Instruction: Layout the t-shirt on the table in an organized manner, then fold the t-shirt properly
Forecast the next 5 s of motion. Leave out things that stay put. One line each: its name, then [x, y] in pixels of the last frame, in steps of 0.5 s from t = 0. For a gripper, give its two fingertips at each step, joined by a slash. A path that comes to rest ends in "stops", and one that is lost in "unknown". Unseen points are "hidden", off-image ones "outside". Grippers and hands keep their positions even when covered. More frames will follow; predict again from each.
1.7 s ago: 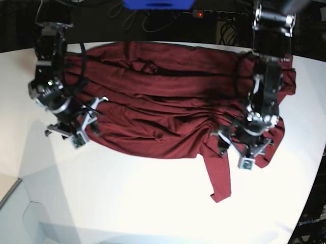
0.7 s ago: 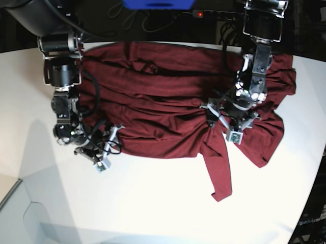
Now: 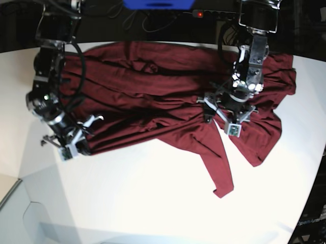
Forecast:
dark red t-shirt: [178, 102] [176, 99] [175, 98] [175, 98] [175, 98] [175, 98] [176, 100] [177, 100] [175, 98] [174, 96] [167, 103]
robot's left gripper: [223, 122]/[205, 118] [219, 122]/[201, 119] [229, 161]/[210, 160] [231, 180]/[214, 182] [215, 173]/[198, 172] [218, 175]/[217, 175] [238, 202]/[237, 202] [248, 194]/[247, 194] [253, 195]/[240, 193] [247, 160]/[234, 158] [254, 163]/[242, 161]
robot's right gripper: [89, 154]/[89, 154] [71, 118]/[71, 118] [70, 113]/[69, 113] [70, 113]/[70, 113] [71, 112]/[70, 112] [71, 112]/[71, 112] [72, 109]/[71, 109] [73, 111]/[72, 111] [71, 109]/[71, 109] [61, 132]/[60, 132] [56, 157]/[56, 157]

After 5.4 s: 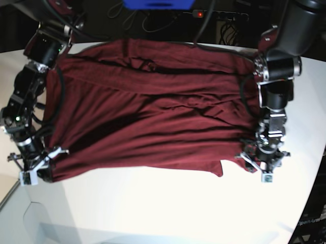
robot's left gripper: [263, 172]/[250, 172] [279, 190]/[266, 191] [261, 161]/[248, 162] [246, 169]/[233, 169] [275, 166]/[263, 166] [281, 173]/[268, 174] [264, 153]/[251, 154] [263, 170]/[250, 171] [282, 188]/[269, 190] [276, 154]/[263, 157] [259, 128]/[247, 130]
robot's right gripper: [50, 181]/[49, 181] [58, 187]/[50, 187] [63, 166]/[54, 167] [72, 126]/[63, 127] [71, 117]/[62, 118] [79, 115]/[70, 117] [82, 125]/[73, 126] [72, 143]/[65, 144] [68, 164]/[60, 165] [78, 113]/[70, 115] [88, 112]/[79, 114]

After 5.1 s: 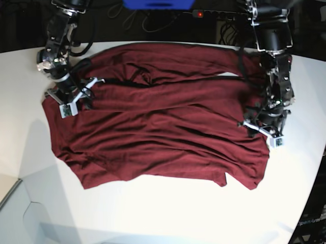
robot's left gripper: [261, 132]/[249, 135] [279, 135]/[267, 138] [285, 158]/[272, 160] [273, 178]/[261, 183] [261, 166]/[249, 169] [270, 162]/[258, 165] [267, 195]/[255, 199] [232, 189]/[219, 189] [232, 178]/[219, 179] [252, 189]/[239, 192] [244, 136]/[231, 137]
robot's right gripper: [91, 110]/[82, 112] [88, 96]/[79, 98] [80, 101]/[71, 103] [78, 161]/[70, 162] [97, 157]/[89, 158] [75, 149]/[67, 149] [78, 154]/[70, 156] [86, 131]/[76, 134] [87, 113]/[78, 116] [95, 116]/[85, 119] [104, 106]/[95, 110]

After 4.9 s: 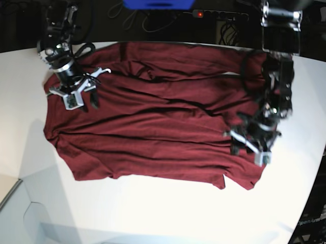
dark red t-shirt: [165, 111] [165, 111] [171, 108] [173, 107] [175, 106] [177, 105] stops
robot's left gripper: [246, 153]/[232, 153] [250, 137]/[237, 138] [279, 132]/[267, 135] [243, 159]/[231, 162] [268, 143]/[256, 144] [270, 165]/[257, 167] [229, 181]/[216, 182] [226, 172]/[213, 173] [211, 172]/[210, 172] [229, 201]/[228, 201] [247, 199]/[246, 200]
robot's right gripper: [98, 108]/[89, 112] [101, 148]/[93, 151] [104, 111]/[96, 115] [106, 121]/[97, 126] [113, 132]/[105, 135] [122, 113]/[114, 119] [121, 108]/[113, 114] [121, 96]/[113, 102] [114, 87]/[106, 93] [111, 88]/[103, 94] [111, 88]/[103, 94]

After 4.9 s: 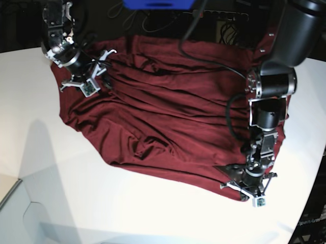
dark red t-shirt: [178, 106] [178, 107] [178, 107] [176, 108] [172, 111] [169, 113] stops
robot's left gripper: [243, 200]/[242, 200] [253, 194]/[242, 196] [256, 185]/[241, 188] [258, 157]/[244, 160] [259, 160]/[245, 164] [259, 177]/[246, 181] [262, 189]/[247, 193] [250, 158]/[240, 160] [254, 173]/[243, 175] [274, 184]/[264, 188] [264, 170]/[254, 172]
robot's right gripper: [111, 89]/[103, 94] [111, 88]/[103, 94] [109, 109]/[101, 114] [113, 142]/[105, 145] [111, 155]/[110, 155] [72, 172]/[71, 172] [72, 171]/[72, 171] [76, 154]/[76, 154] [76, 127]/[75, 127] [66, 123]/[65, 123] [59, 107]/[58, 107]

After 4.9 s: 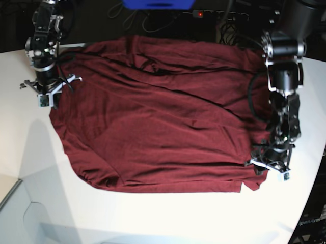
robot's left gripper: [266, 171]/[256, 174] [254, 127]/[243, 128] [262, 127]/[251, 128] [259, 144]/[247, 144] [275, 110]/[262, 110] [292, 55]/[273, 56] [300, 62]/[283, 63] [299, 59]/[282, 61] [295, 60]/[285, 61] [291, 62]/[289, 62] [281, 65]/[280, 65]
robot's right gripper: [58, 110]/[57, 110] [67, 111]/[67, 111] [59, 133]/[58, 133] [46, 147]/[46, 147] [66, 98]/[55, 99] [69, 92]/[58, 93] [70, 88]/[59, 89] [70, 85]/[59, 85] [70, 84]/[59, 85] [69, 84]/[58, 84] [98, 67]/[86, 70]

